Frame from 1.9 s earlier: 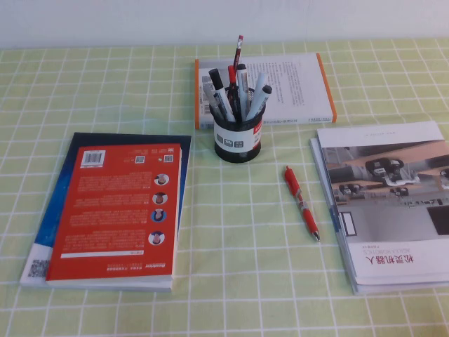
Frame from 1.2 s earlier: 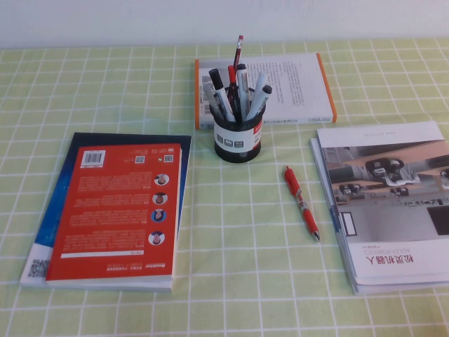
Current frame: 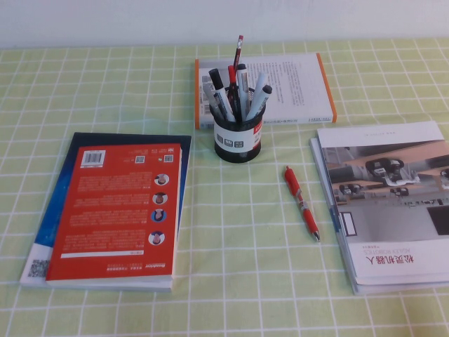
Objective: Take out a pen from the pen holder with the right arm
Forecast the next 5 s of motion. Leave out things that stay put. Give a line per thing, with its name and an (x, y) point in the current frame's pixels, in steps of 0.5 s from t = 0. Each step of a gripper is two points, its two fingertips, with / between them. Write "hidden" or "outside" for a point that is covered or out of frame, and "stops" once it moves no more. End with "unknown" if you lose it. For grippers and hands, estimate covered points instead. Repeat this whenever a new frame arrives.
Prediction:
black robot gripper: outside outside outside outside outside (265, 118)/(288, 114) (256, 107)/(281, 102) (252, 100)/(278, 96) (248, 93)/(275, 91) (249, 93)/(275, 90) (247, 91)/(272, 88)

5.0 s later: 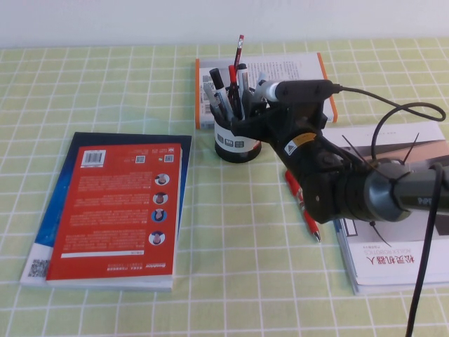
white marker with black cap: (252, 112) (252, 112) (251, 112) (248, 112) (247, 114) (246, 114) (246, 112) (249, 101) (255, 65) (268, 120) (281, 176)
black robot gripper: (247, 91)/(272, 88) (249, 89)/(272, 86) (247, 94)/(267, 90) (250, 92)/(261, 89) (247, 92)/(259, 90) (245, 92)/(257, 90) (247, 87)/(258, 86) (244, 74)/(257, 73) (252, 29)/(264, 28) (259, 86)/(272, 84) (266, 143)/(280, 140)

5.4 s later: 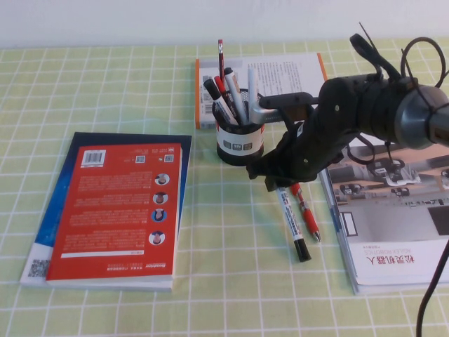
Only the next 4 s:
black robot gripper: (272, 189)/(286, 185) (267, 183)/(285, 178) (301, 190)/(322, 191) (384, 255)/(404, 252) outside outside outside outside outside

